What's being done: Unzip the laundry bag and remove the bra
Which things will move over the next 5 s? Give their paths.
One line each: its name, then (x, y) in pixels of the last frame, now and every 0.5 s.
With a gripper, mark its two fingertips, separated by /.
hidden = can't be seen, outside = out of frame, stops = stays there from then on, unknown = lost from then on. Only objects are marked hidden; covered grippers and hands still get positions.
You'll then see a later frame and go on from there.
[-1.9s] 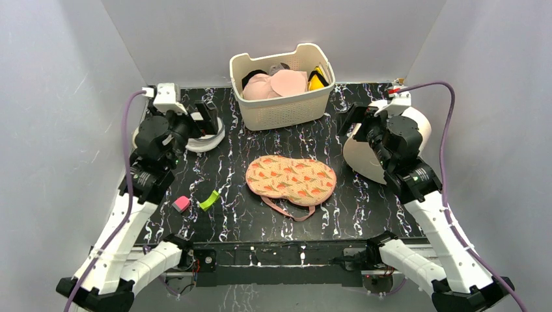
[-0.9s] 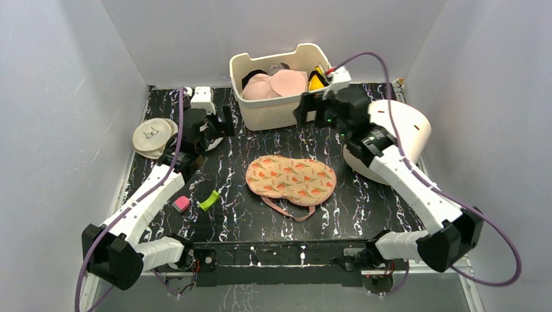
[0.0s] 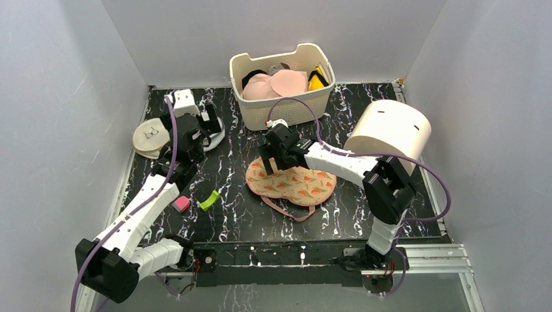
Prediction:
peach patterned laundry bag: (291, 180) (279, 199) (290, 202) (294, 201) (281, 194) (275, 190) (278, 184) stops
robot's left gripper: (181, 119)/(209, 113) (183, 119)/(210, 114) (184, 120)/(211, 114) (188, 121)/(214, 116) (190, 122)/(216, 117) (192, 122)/(218, 118) (192, 121)/(219, 117) (193, 121)/(219, 117) (211, 123)/(236, 122) (241, 170)/(261, 167) (255, 190)/(271, 188)
robot's right gripper: (270, 169)/(292, 161) (256, 183)/(276, 172) (273, 197)/(291, 181) (293, 197)/(314, 191) (283, 187)/(303, 186) (254, 170)/(274, 164) (259, 207)/(277, 200) (286, 181)/(307, 177) (282, 172)/(304, 170) (289, 181)/(311, 178) (278, 184)/(297, 182)

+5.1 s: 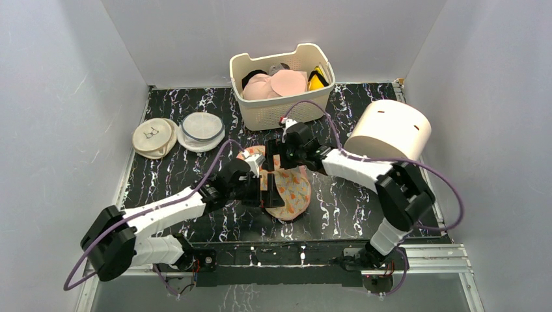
peach patterned laundry bag: (275, 182) (274, 182) (273, 182) (273, 182) (273, 180) (270, 169) (260, 157) (261, 157) (261, 158) (263, 160) (263, 162)
robot's left gripper: (266, 201)/(284, 203) (260, 180)/(278, 190) (272, 195)/(271, 219) (278, 206)/(274, 219) (277, 206)/(277, 207) (277, 188)/(277, 188) (271, 171)/(271, 171) (272, 173)/(272, 173) (280, 174)/(280, 174) stops
robot's right gripper: (263, 166)/(282, 162) (292, 159)/(315, 153) (305, 149)/(329, 142) (305, 150)/(329, 142) (307, 149)/(331, 142) (303, 156)/(326, 147) (288, 187)/(301, 169) (279, 189)/(289, 176) (281, 178)/(296, 170) (287, 191)/(300, 174) (279, 180)/(287, 165)

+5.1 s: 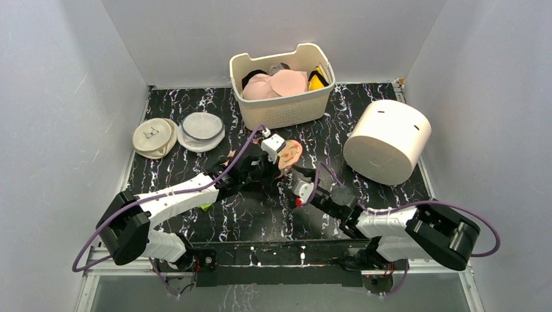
robot's right gripper: (282, 184)/(290, 168) (277, 176)/(283, 164) (278, 172)/(284, 161) (283, 167)/(291, 156) (287, 166)/(295, 157) (285, 175)/(289, 169) (283, 175)/(286, 171) (280, 172)/(284, 168) (282, 167)/(284, 166) (293, 161)/(301, 158) (282, 172)/(288, 168)

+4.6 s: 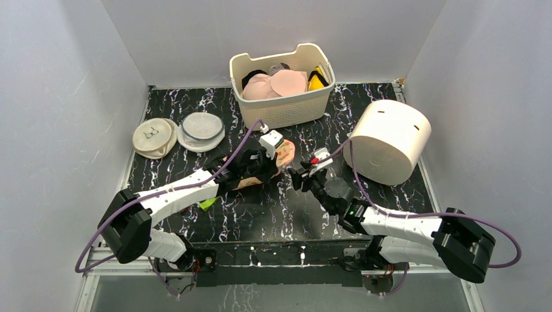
peach patterned laundry bag: (260, 165) (259, 165) (259, 166) (257, 166) (256, 166) (254, 167) (248, 169) (246, 170) (246, 171) (250, 171) (257, 170)
robot's left gripper: (278, 169)/(278, 169) (277, 170)/(277, 170) (277, 169)/(277, 169) (279, 168)/(279, 168) (278, 168)/(278, 168) (277, 171)/(277, 171) (275, 170)/(282, 180) (275, 168)/(285, 180) (274, 172)/(285, 185) (278, 179)/(279, 180) (280, 179)/(280, 179)
robot's right gripper: (289, 168)/(298, 163) (281, 172)/(286, 170) (281, 168)/(285, 166) (285, 165)/(285, 165) (291, 161)/(291, 161) (294, 161)/(294, 161) (290, 168)/(290, 168) (283, 178)/(283, 178) (285, 178)/(285, 178) (287, 177)/(287, 177) (296, 167)/(296, 167)

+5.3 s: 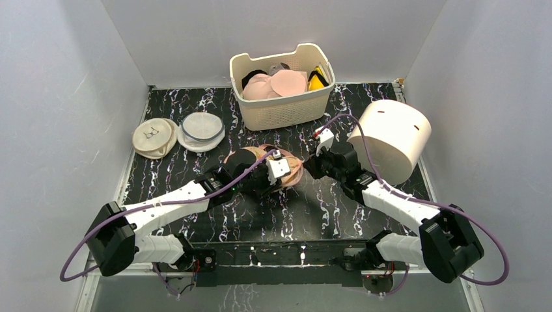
peach patterned laundry bag: (263, 170) (258, 175) (255, 176) (260, 177) (278, 171) (278, 171) (276, 169) (277, 167) (281, 167) (282, 169) (275, 175)
robot's left gripper: (281, 180)/(283, 185) (282, 177)/(287, 193) (282, 182)/(284, 186) (280, 179)/(280, 179) (280, 179)/(283, 185) (282, 174)/(290, 193) (279, 179)/(282, 184) (278, 178)/(279, 179) (277, 173)/(277, 174) (282, 177)/(286, 189) (281, 178)/(285, 189)
robot's right gripper: (303, 164)/(303, 164) (294, 173)/(294, 173) (287, 179)/(287, 179) (296, 169)/(296, 169) (300, 169)/(300, 169) (291, 172)/(291, 172) (289, 174)/(289, 174) (294, 171)/(294, 171) (310, 166)/(310, 166) (303, 170)/(303, 170) (289, 178)/(289, 178)

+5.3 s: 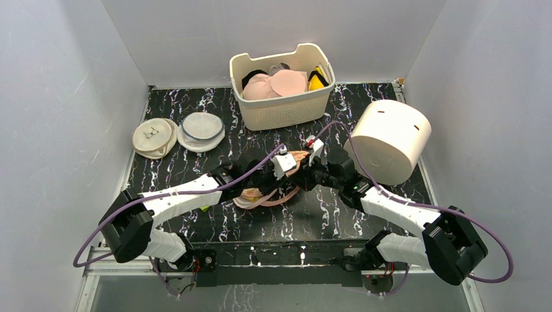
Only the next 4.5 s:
robot's right gripper: (287, 178)/(287, 178) (294, 175)/(294, 175) (307, 172)/(307, 172) (291, 181)/(295, 178) (288, 175)/(293, 174) (287, 174)/(292, 172) (287, 172)/(289, 172) (290, 173)/(290, 173) (303, 168)/(303, 168) (299, 173)/(299, 173)

